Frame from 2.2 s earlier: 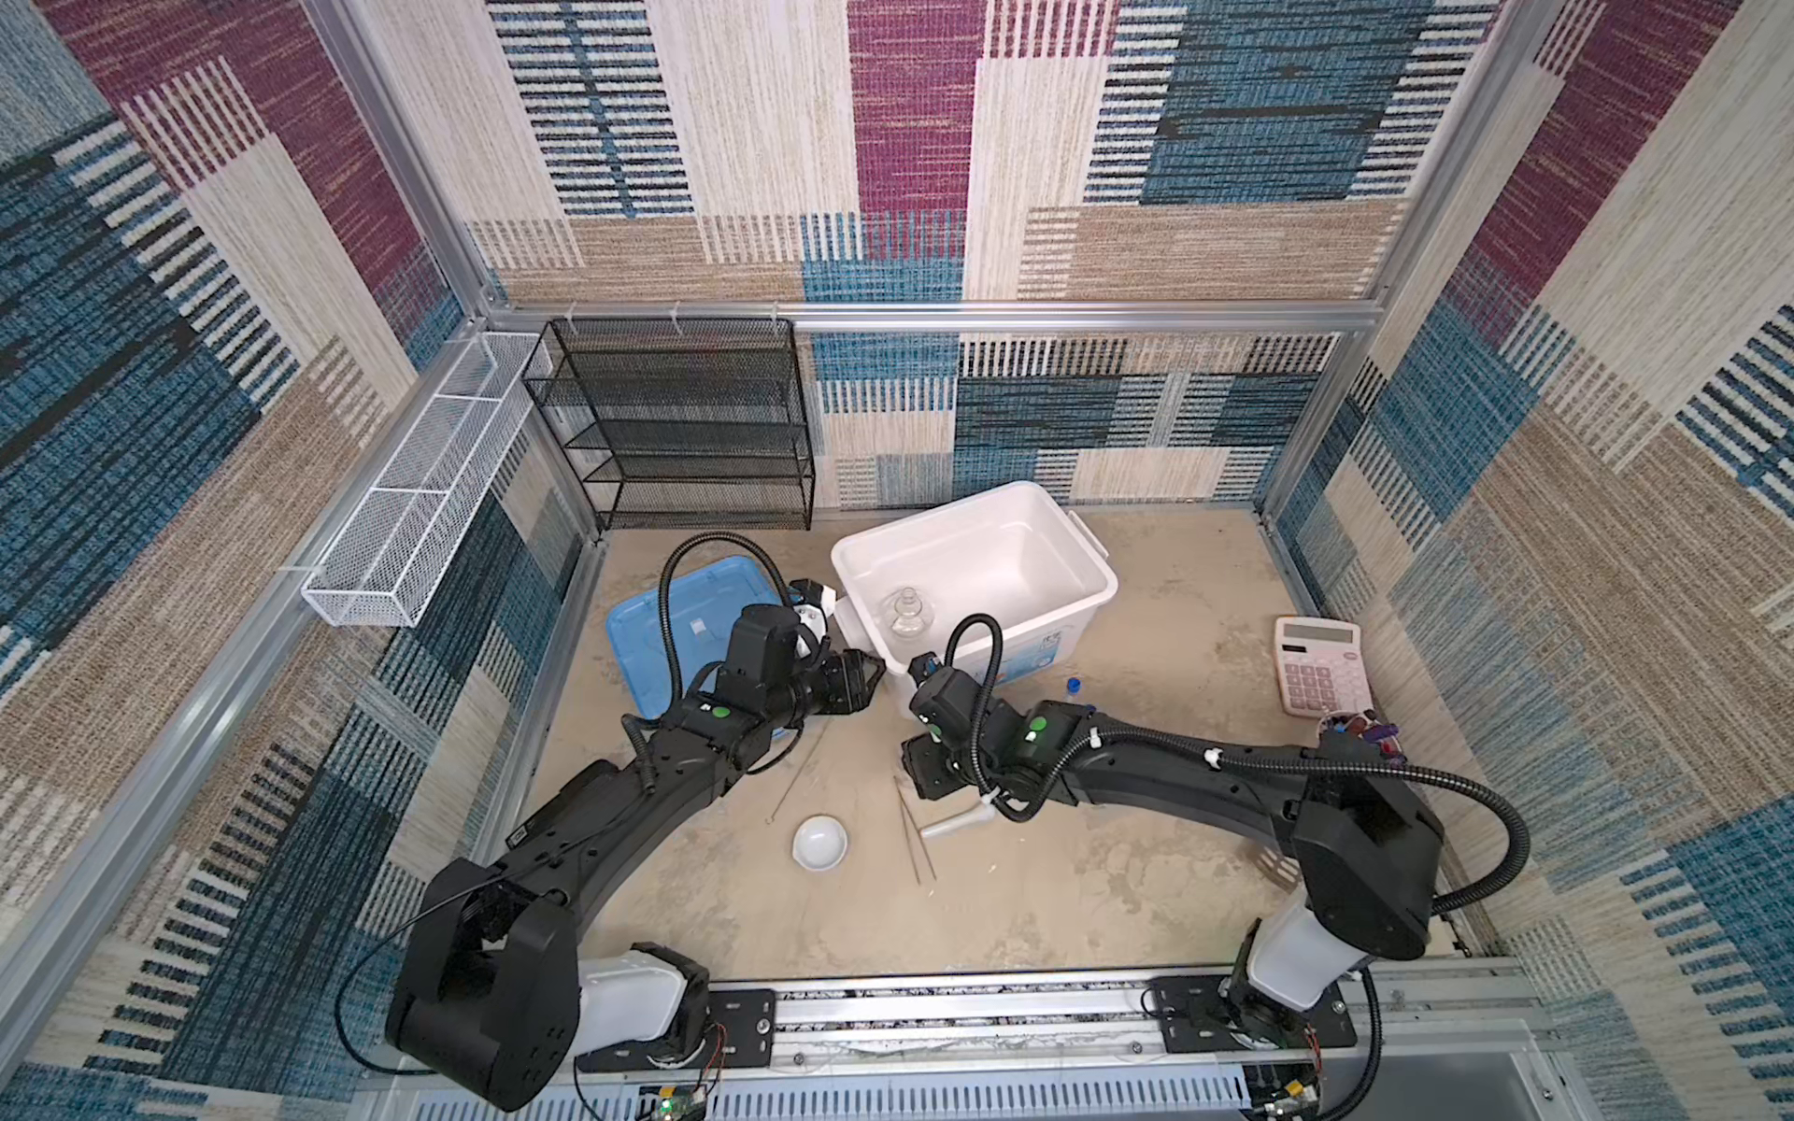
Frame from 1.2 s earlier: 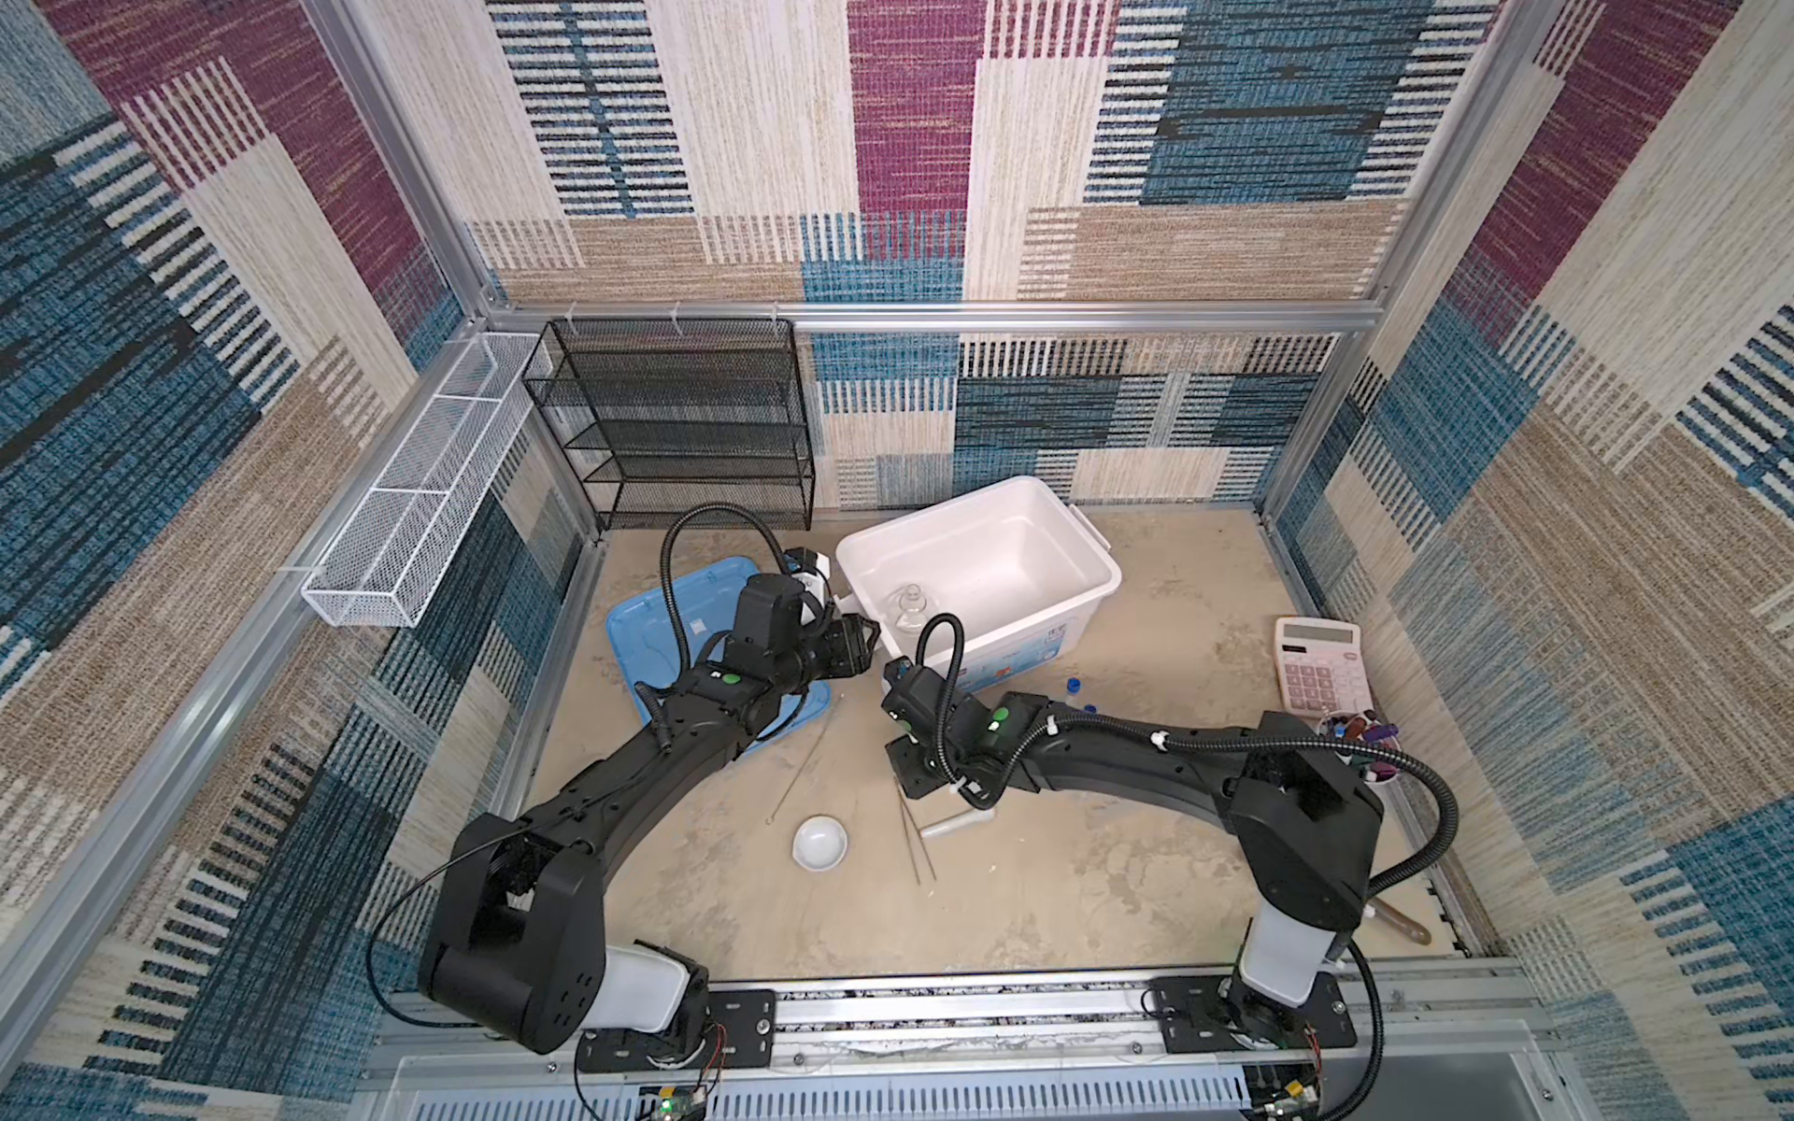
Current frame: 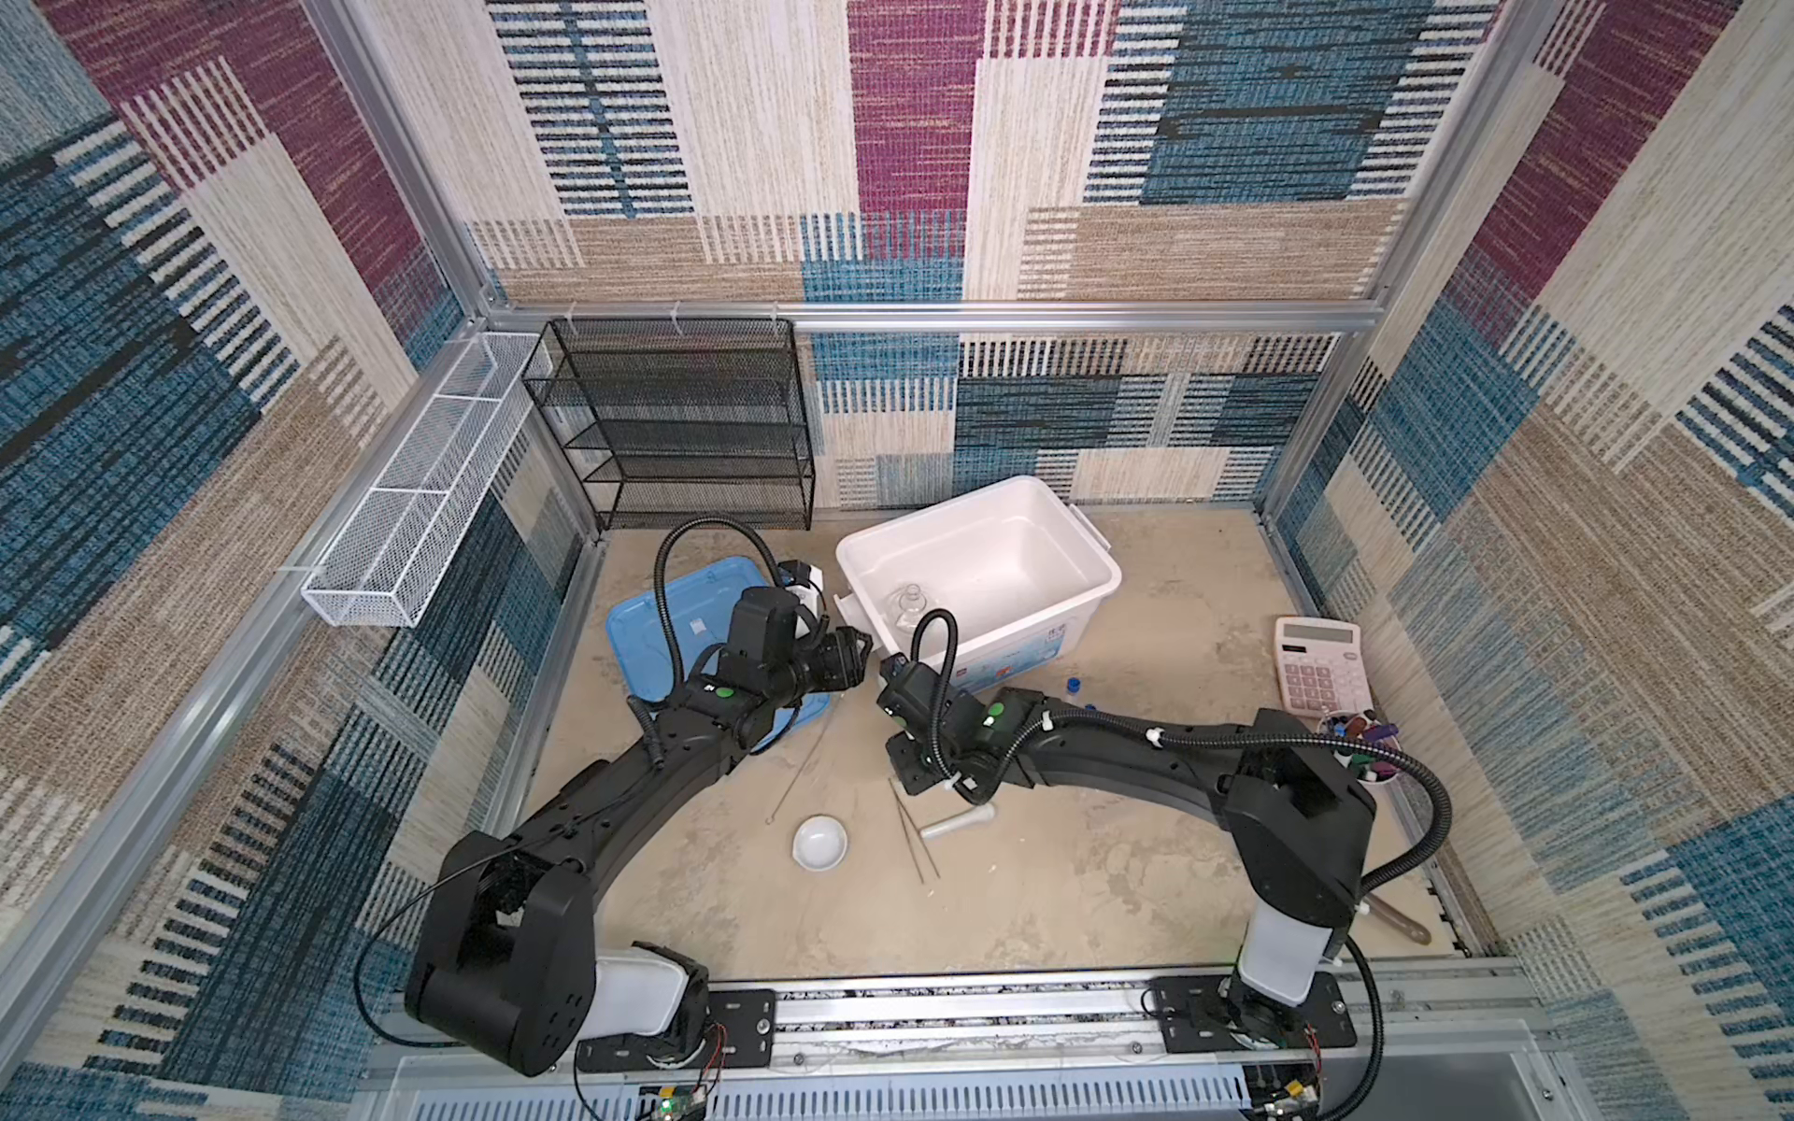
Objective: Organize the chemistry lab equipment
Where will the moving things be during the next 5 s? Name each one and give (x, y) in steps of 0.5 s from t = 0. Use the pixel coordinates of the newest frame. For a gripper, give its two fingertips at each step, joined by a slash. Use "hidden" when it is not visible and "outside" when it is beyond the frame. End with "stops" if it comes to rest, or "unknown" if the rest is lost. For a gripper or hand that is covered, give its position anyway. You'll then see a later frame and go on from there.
robot's left gripper: (831, 644)/(870, 641) (827, 642)/(866, 639) (824, 646)/(863, 642) (822, 645)/(862, 641) (820, 645)/(860, 641) (814, 652)/(855, 648) (811, 658)/(852, 655) stops
robot's right gripper: (899, 757)/(923, 744) (914, 759)/(937, 746) (927, 753)/(951, 739) (931, 733)/(954, 717) (925, 701)/(949, 685) (942, 640)/(967, 625) (934, 608)/(956, 591) (910, 615)/(927, 596) (906, 627)/(921, 608) stops

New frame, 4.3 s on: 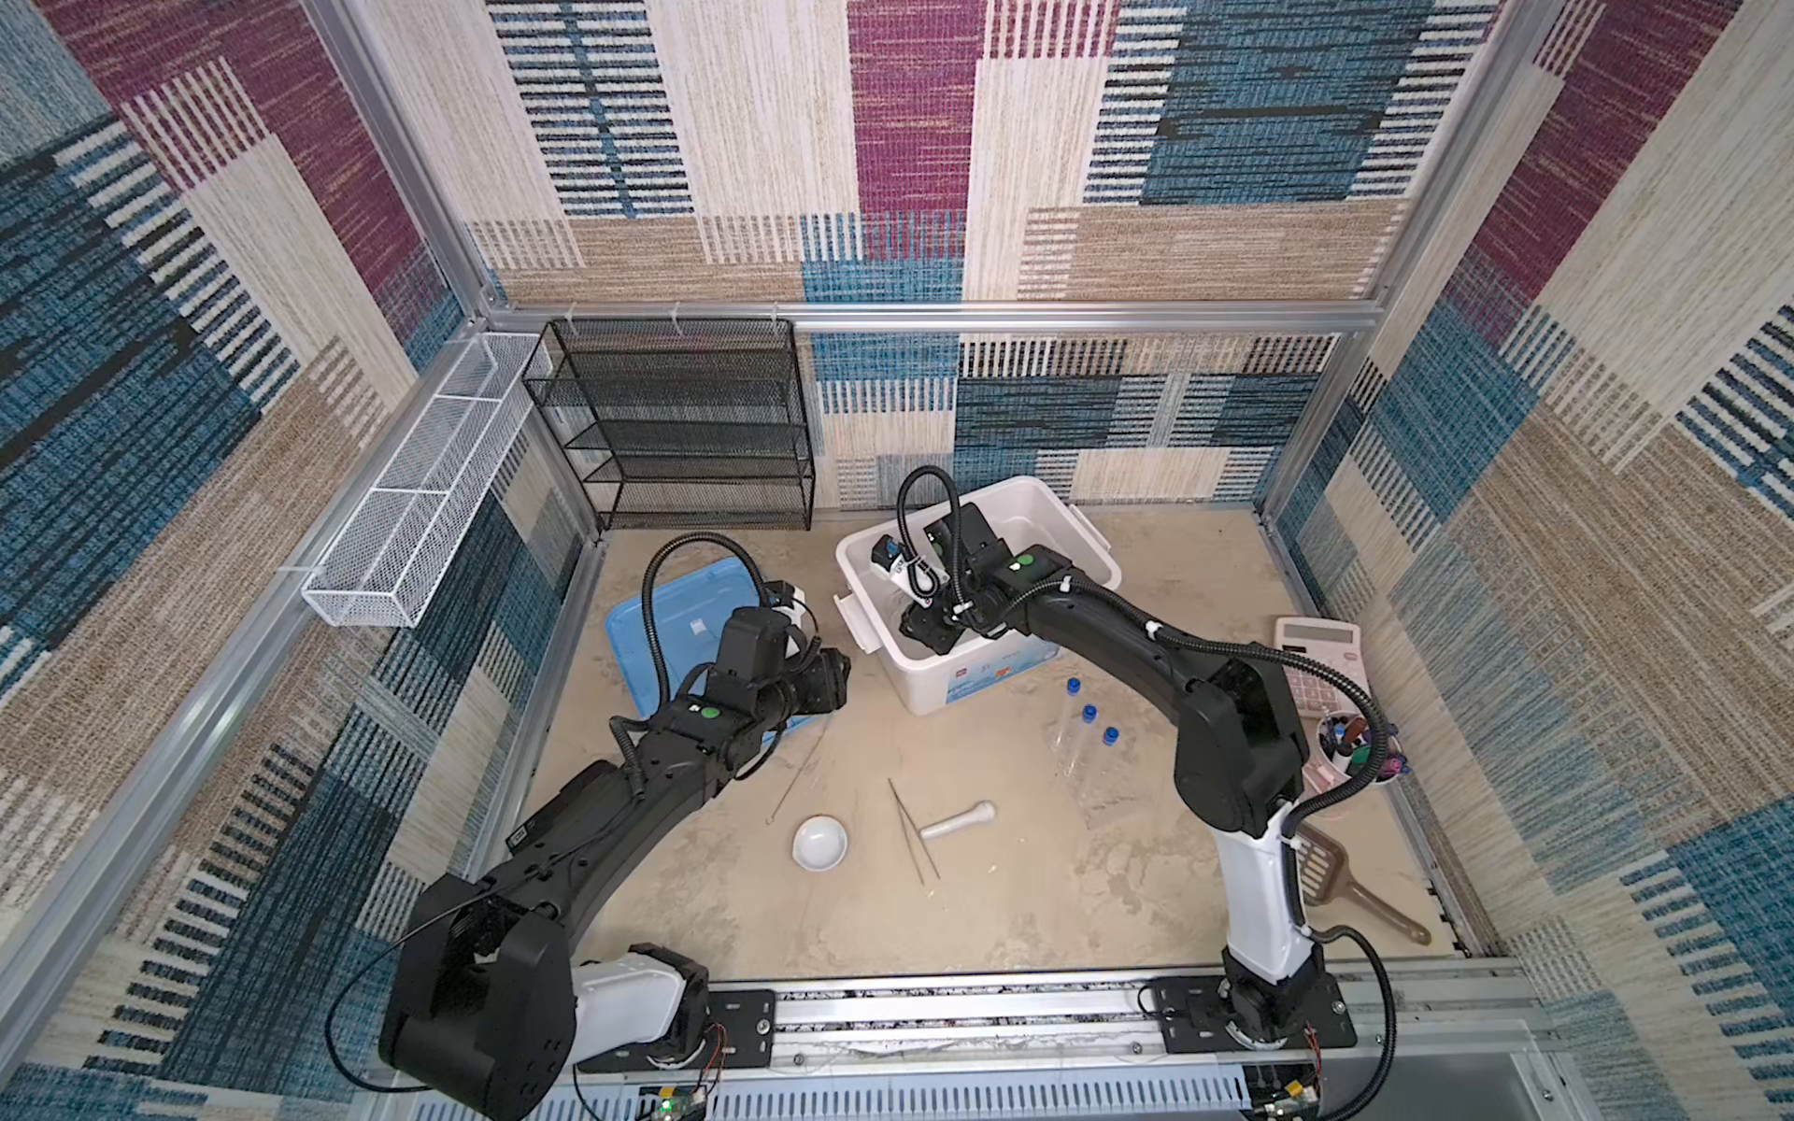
robot's left gripper: (805, 666)/(848, 663) (802, 667)/(846, 663) (801, 671)/(845, 667) (801, 676)/(844, 673) (795, 680)/(839, 676) (783, 712)/(826, 708) (786, 751)/(819, 748) (797, 765)/(820, 763) (801, 768)/(821, 766) (807, 763)/(820, 763) (813, 752)/(826, 752)
robot's right gripper: (905, 629)/(919, 610) (903, 629)/(916, 612) (901, 640)/(914, 622) (900, 642)/(914, 624) (898, 647)/(916, 626) (894, 647)/(918, 620) (892, 639)/(919, 610) (898, 619)/(929, 590) (944, 572)/(982, 548) (1037, 539)/(1084, 527) (1044, 541)/(1090, 529)

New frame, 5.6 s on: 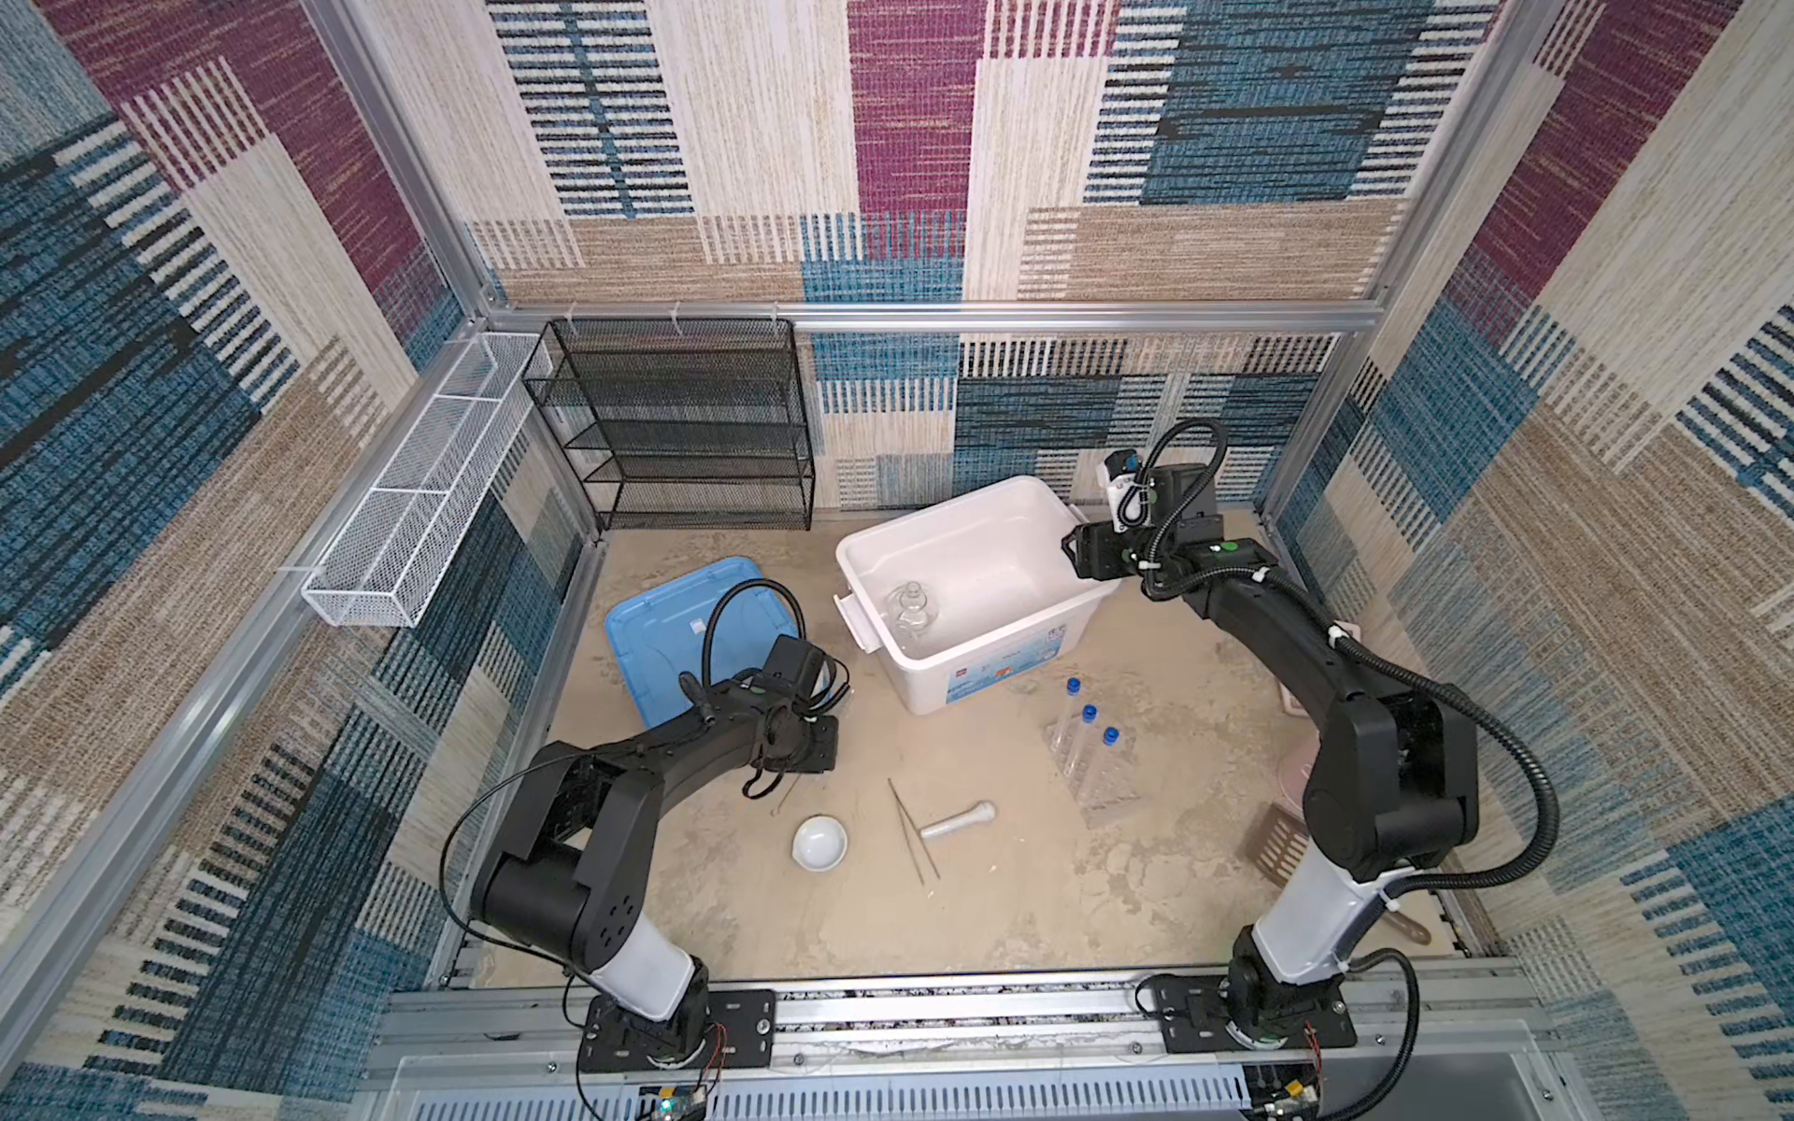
robot's left gripper: (810, 755)/(824, 756) (816, 757)/(825, 757) (824, 754)/(828, 754) (827, 750)/(830, 750) (824, 732)/(825, 732) (810, 718)/(811, 718) (775, 692)/(777, 692) (769, 614)/(771, 614) (839, 555)/(841, 555) (921, 553)/(923, 554) (932, 592)/(933, 592)
robot's right gripper: (1063, 543)/(1108, 535) (1063, 559)/(1106, 552) (1064, 564)/(1104, 559) (1058, 574)/(1092, 572) (1059, 591)/(1092, 591) (1057, 598)/(1088, 599) (1054, 607)/(1082, 609) (1042, 610)/(1070, 610) (1048, 600)/(1080, 599) (1058, 594)/(1098, 592) (1065, 591)/(1108, 589)

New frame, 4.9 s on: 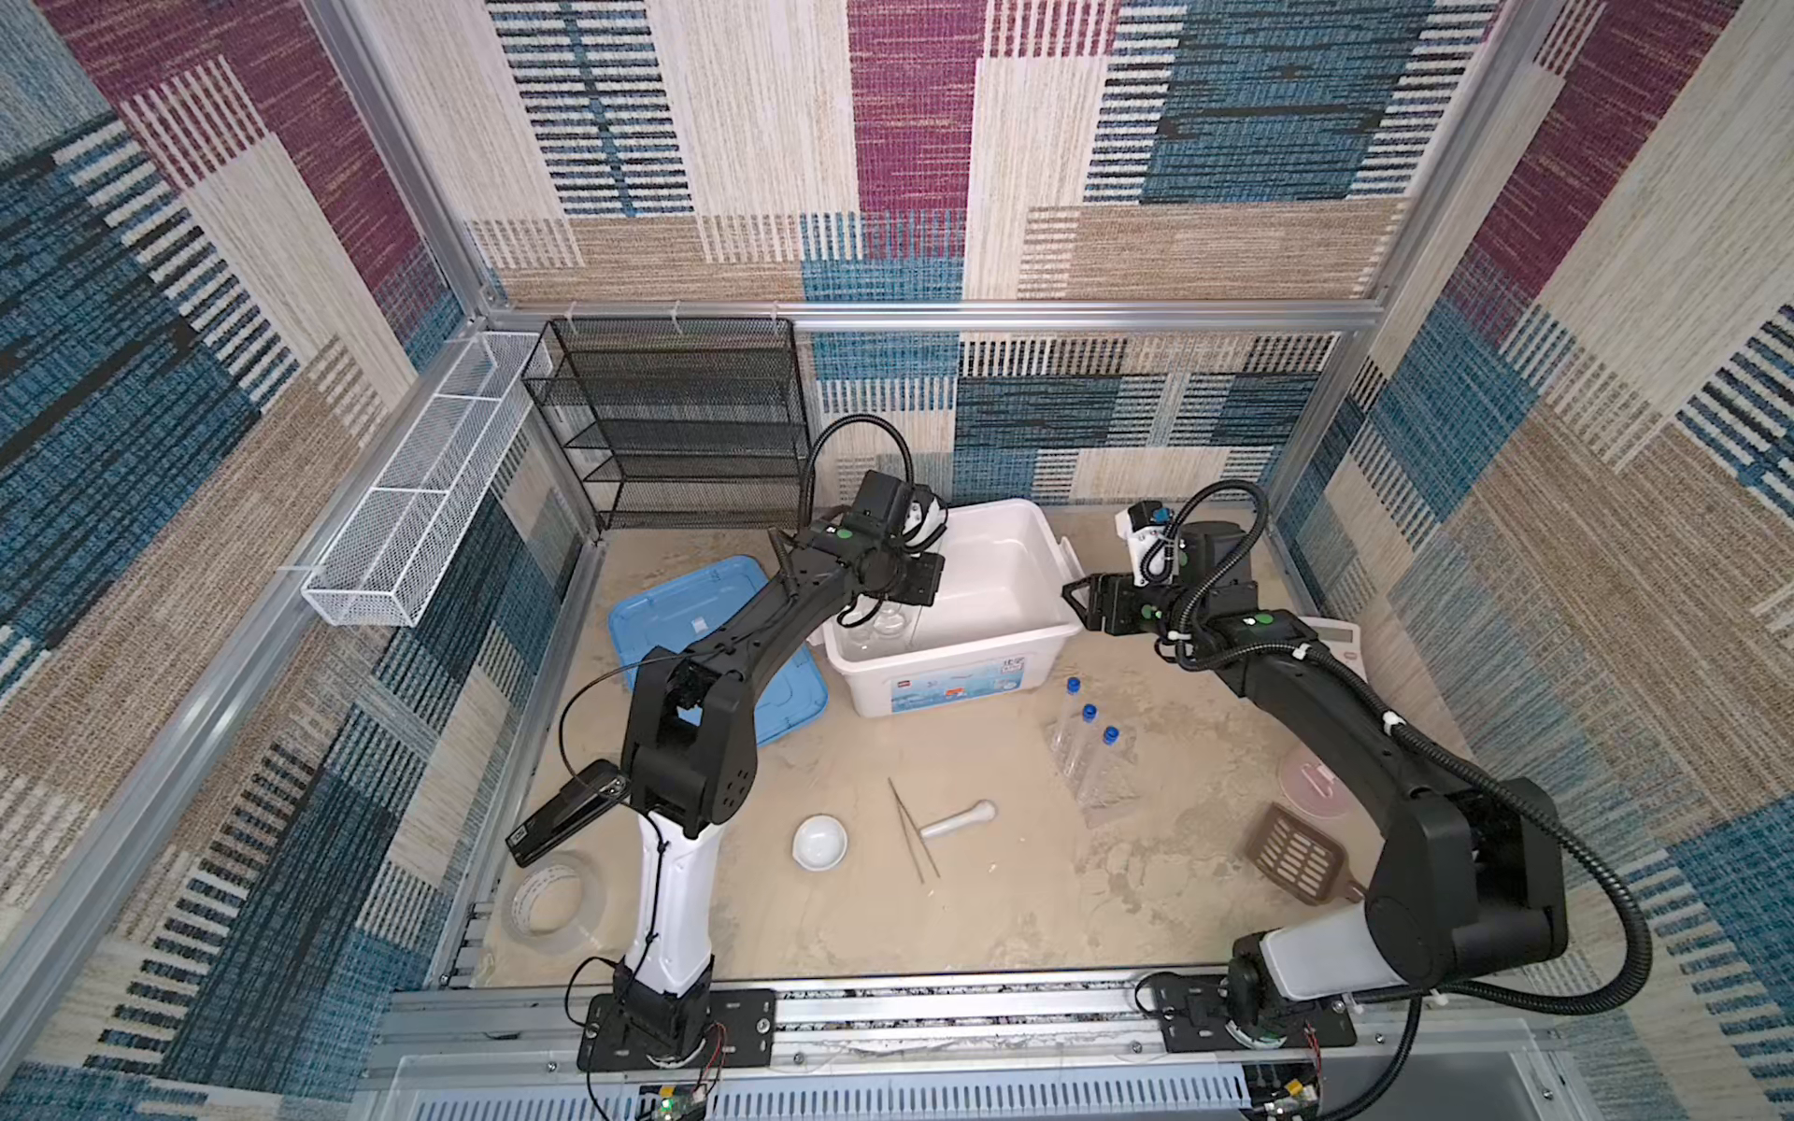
robot's left gripper: (932, 585)/(933, 585) (943, 605)/(944, 605) (977, 610)/(979, 610) (991, 612)/(993, 612) (984, 622)/(999, 625) (974, 595)/(1012, 602) (901, 562)/(966, 575) (828, 582)/(897, 587) (780, 612)/(849, 608) (771, 619)/(840, 613) (767, 630)/(836, 624)
robot's right gripper: (1064, 591)/(1107, 589) (1067, 592)/(1110, 589) (1066, 598)/(1110, 596) (1067, 599)/(1111, 597) (1067, 599)/(1112, 595) (1031, 631)/(1072, 596) (989, 701)/(1016, 646) (950, 789)/(962, 733) (949, 828)/(955, 780) (952, 838)/(957, 798) (963, 832)/(967, 798)

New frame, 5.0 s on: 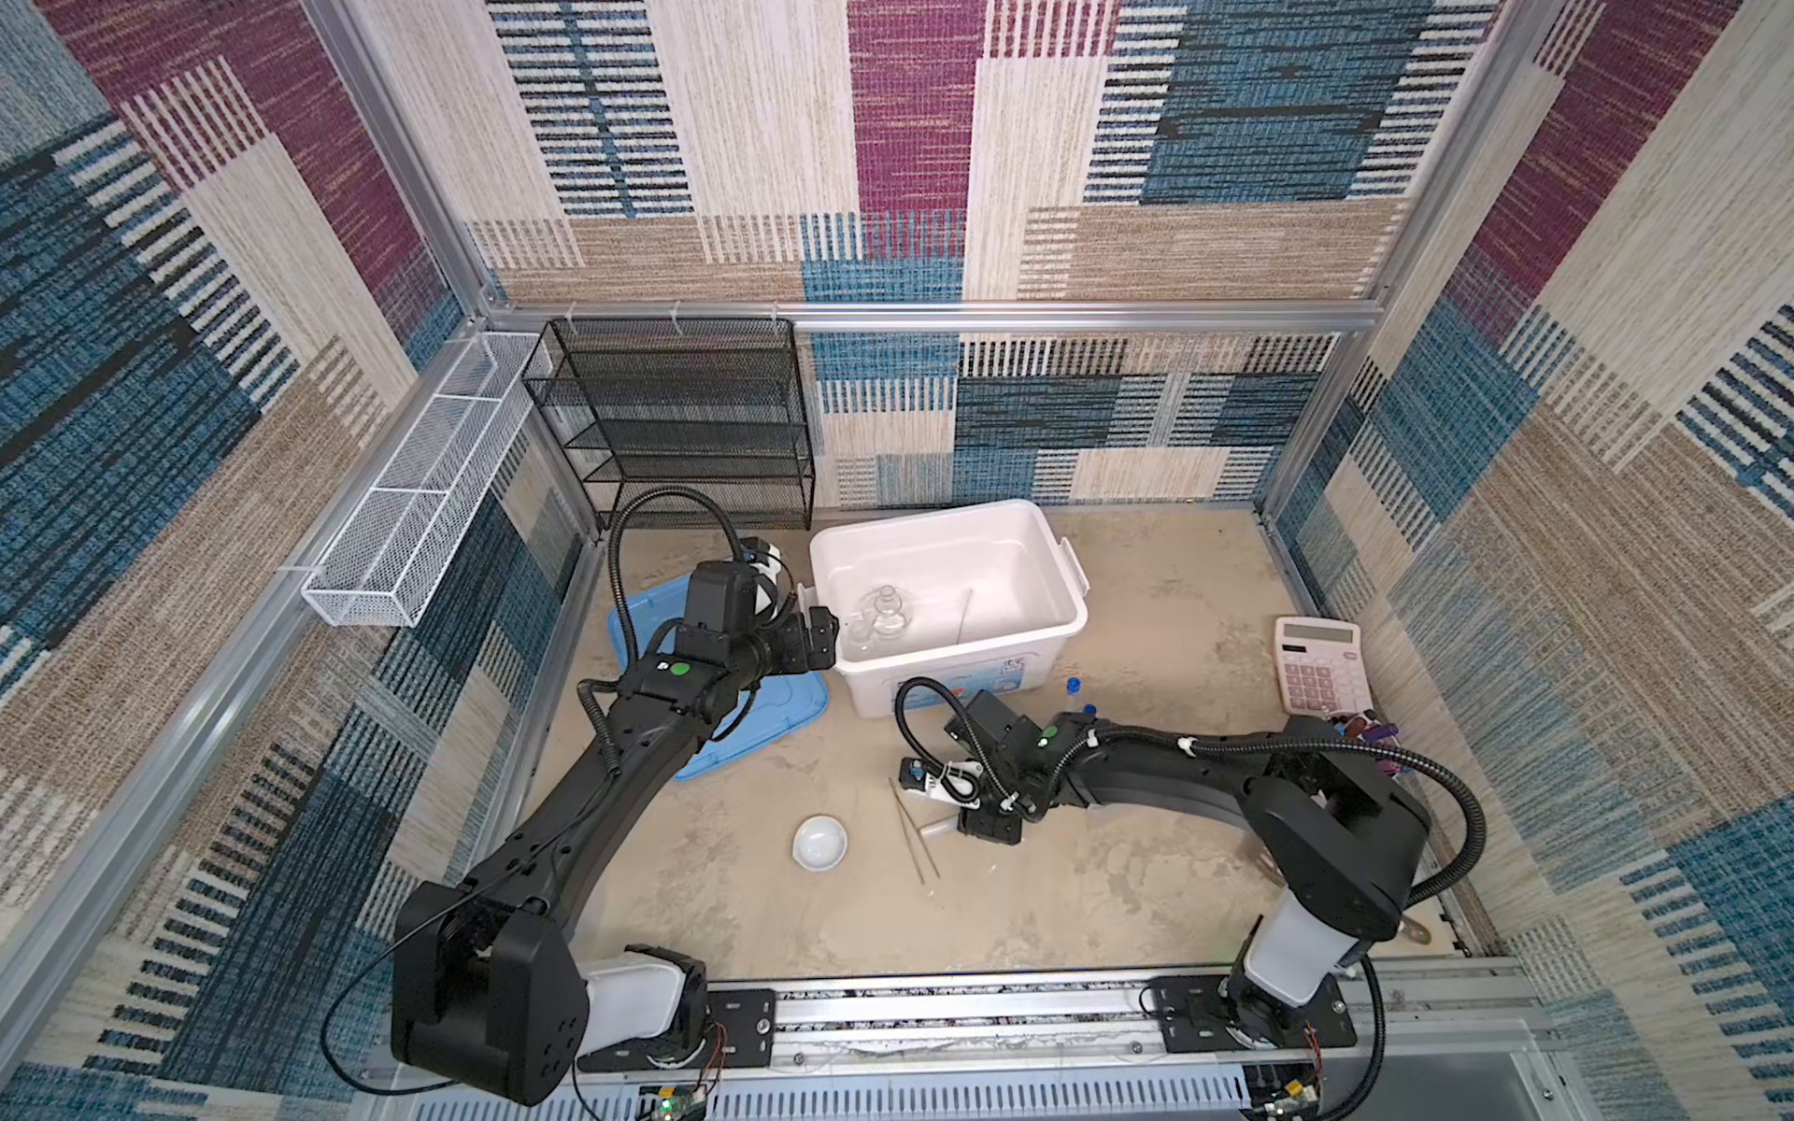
white ceramic pestle: (959, 821) (955, 812) (952, 806) (950, 798) (946, 778) (936, 738) (943, 676) (954, 609) (950, 585) (935, 591) (925, 604)
robot's left gripper: (767, 630)/(836, 624) (770, 636)/(838, 630) (770, 644)/(837, 637) (770, 645)/(837, 637) (770, 646)/(836, 634) (770, 648)/(836, 637) (764, 654)/(831, 642) (755, 659)/(823, 647) (753, 670)/(821, 659) stops
robot's right gripper: (963, 832)/(967, 798) (958, 814)/(961, 790) (954, 809)/(957, 790) (954, 801)/(956, 789) (946, 783)/(950, 772) (936, 745)/(940, 734) (938, 675)/(943, 665) (958, 603)/(964, 595) (945, 577)/(953, 573) (928, 590)/(935, 588) (918, 604)/(925, 603)

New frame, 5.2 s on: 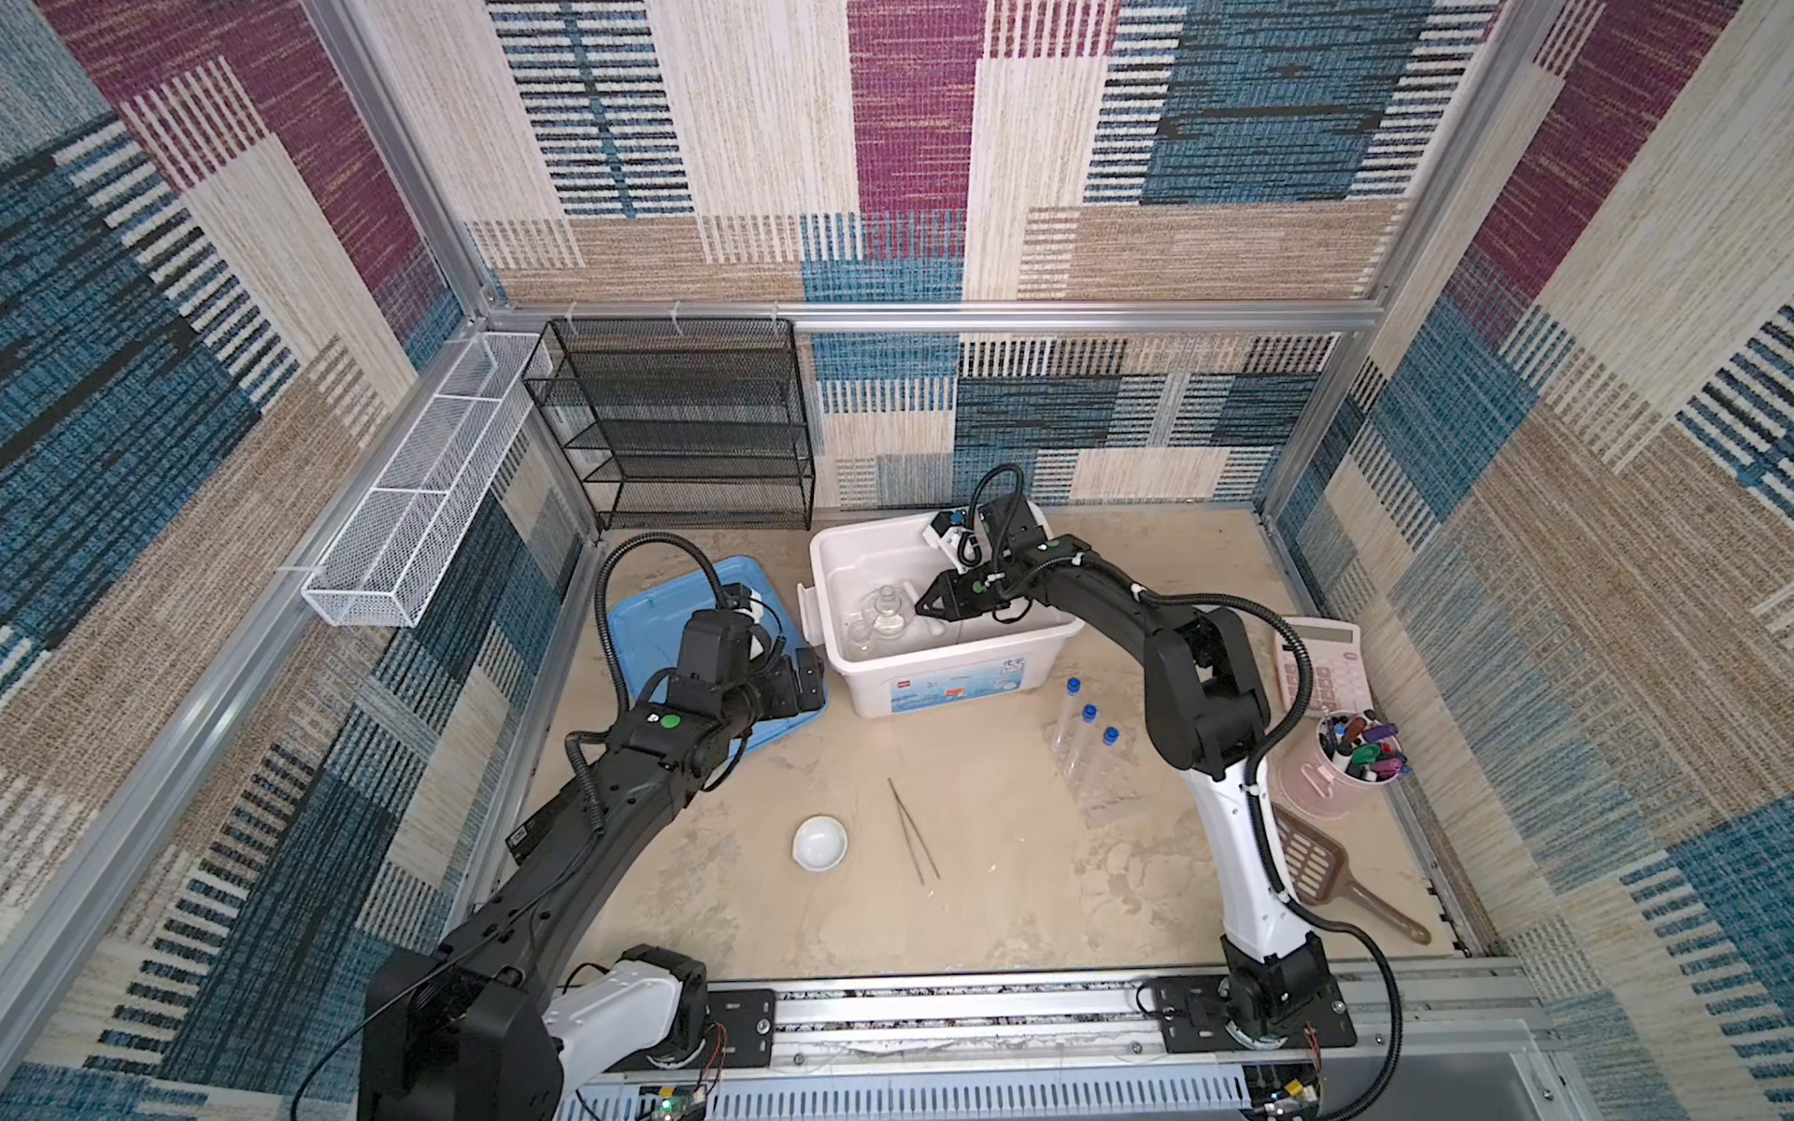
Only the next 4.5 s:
robot's left gripper: (752, 675)/(821, 665) (751, 681)/(821, 671) (749, 684)/(820, 675) (748, 690)/(819, 681) (743, 702)/(815, 693) (738, 714)/(810, 703) (736, 720)/(807, 707) (734, 724)/(806, 711) stops
robot's right gripper: (916, 609)/(923, 608) (914, 615)/(922, 614) (914, 615)/(930, 613) (917, 578)/(946, 570) (935, 581)/(973, 569) (912, 722)/(952, 705) (909, 824)/(944, 806) (890, 849)/(922, 829) (896, 845)/(919, 829) (906, 848)/(914, 842)

